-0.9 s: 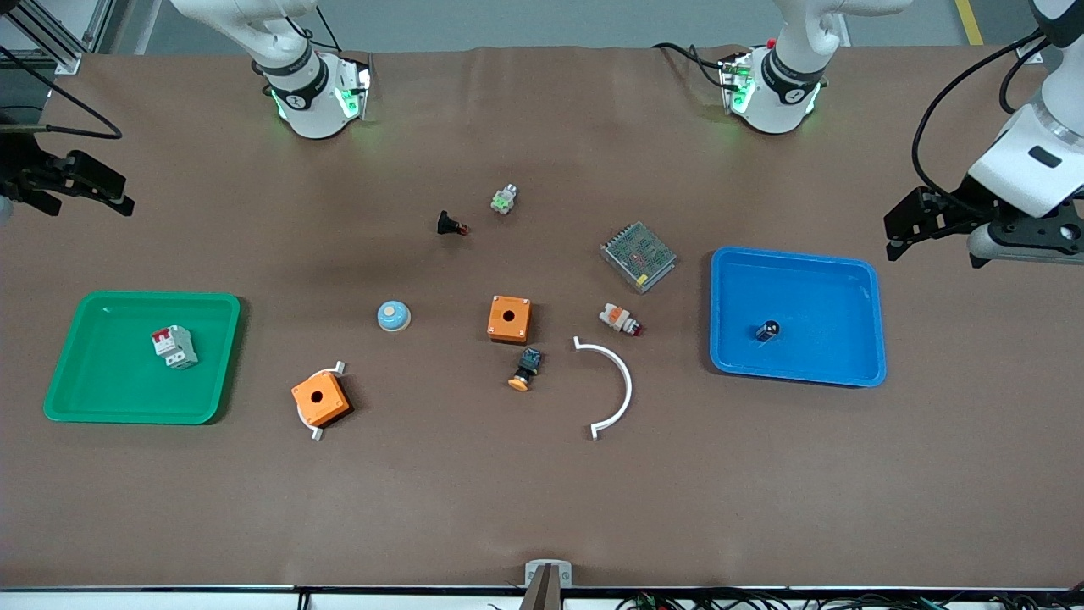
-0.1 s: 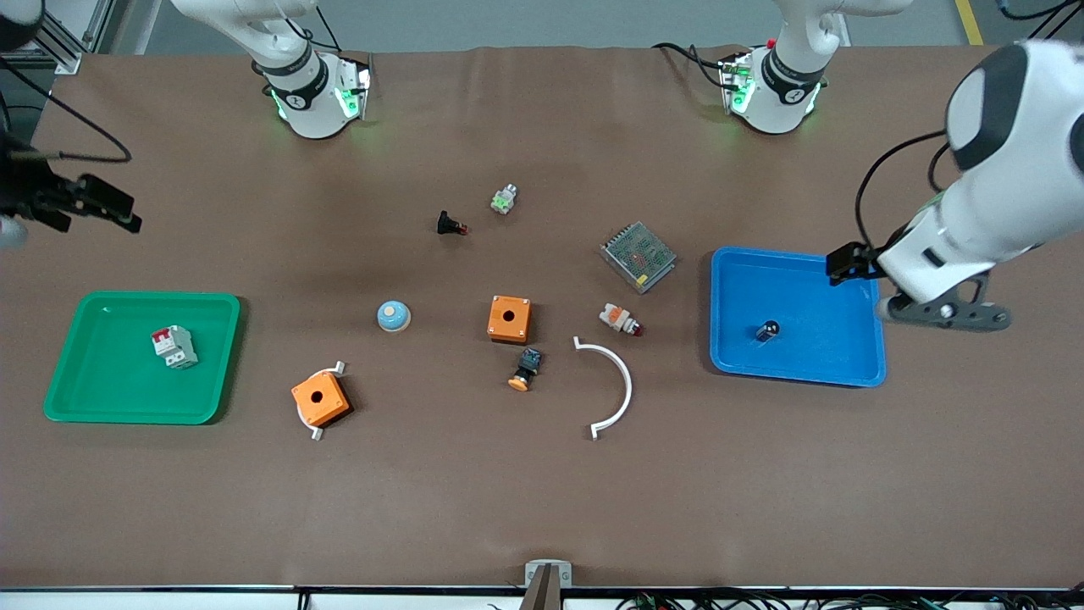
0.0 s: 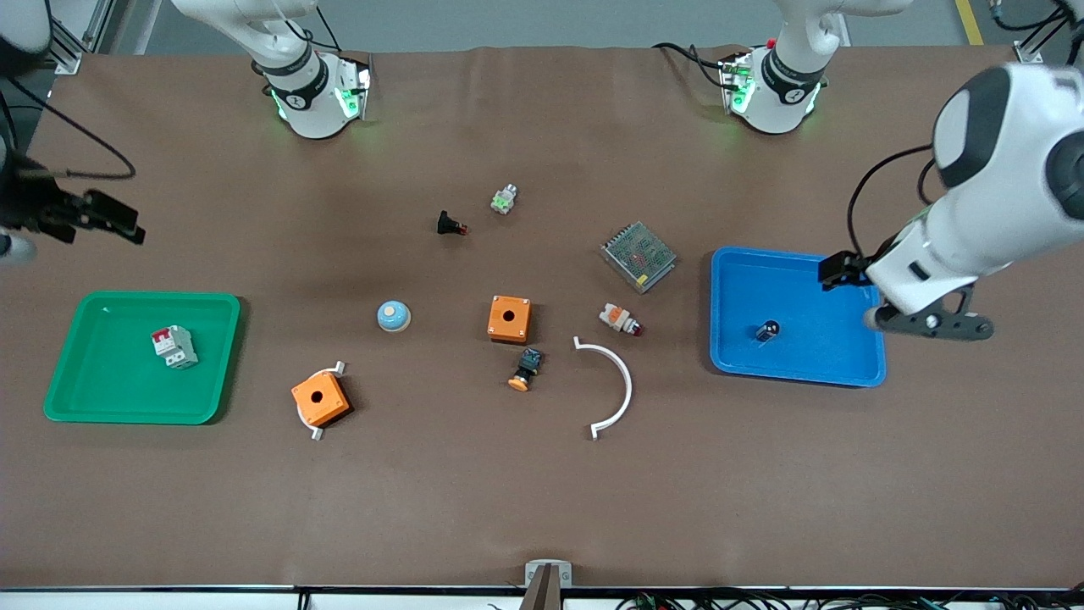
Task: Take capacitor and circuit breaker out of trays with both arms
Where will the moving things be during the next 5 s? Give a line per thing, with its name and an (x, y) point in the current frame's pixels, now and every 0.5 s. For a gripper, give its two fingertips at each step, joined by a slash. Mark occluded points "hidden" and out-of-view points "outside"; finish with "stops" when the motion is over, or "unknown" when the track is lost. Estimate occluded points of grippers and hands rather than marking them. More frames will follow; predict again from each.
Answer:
white and red circuit breaker: (174, 346) (174, 346) (174, 346) (174, 346) (174, 346) (205, 344) (249, 341) (309, 341) (395, 347) (427, 346) (430, 351)
small black capacitor: (767, 330) (767, 330) (767, 330) hidden hidden hidden hidden hidden hidden hidden (569, 396)
robot's left gripper: (827, 286)/(889, 293) (779, 323)/(831, 329) (750, 328)/(795, 333) (754, 327)/(783, 331) (759, 333)/(775, 336) (724, 362)/(742, 365) (620, 371)/(637, 370) (566, 385)/(582, 383) (556, 390)/(578, 388) (543, 393)/(577, 389) (639, 403)/(685, 390)
robot's right gripper: (76, 239)/(141, 239) (96, 318)/(150, 314) (118, 344)/(165, 334) (135, 352)/(176, 339) (147, 354)/(176, 343) (151, 356)/(171, 348) (161, 348)/(183, 342) (295, 341)/(317, 341) (390, 346)/(410, 349) (413, 346)/(432, 349) (409, 345)/(438, 350)

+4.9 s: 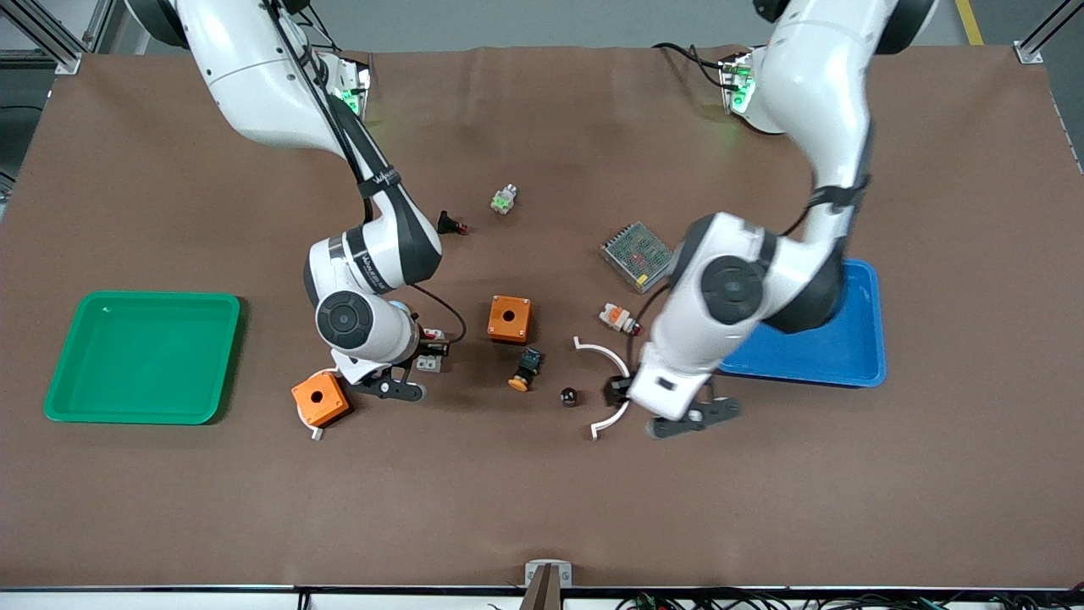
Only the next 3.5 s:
robot's left gripper: (618, 404)/(662, 392) (742, 391)/(797, 373) (857, 328)/(920, 314) (866, 241)/(934, 239) (880, 219)/(950, 223) (894, 217)/(967, 223) (901, 217)/(976, 223) (901, 217)/(976, 223)
robot's right gripper: (412, 345)/(437, 349) (380, 339)/(427, 348) (236, 302)/(294, 310) (73, 263)/(137, 262) (56, 221)/(122, 220) stops

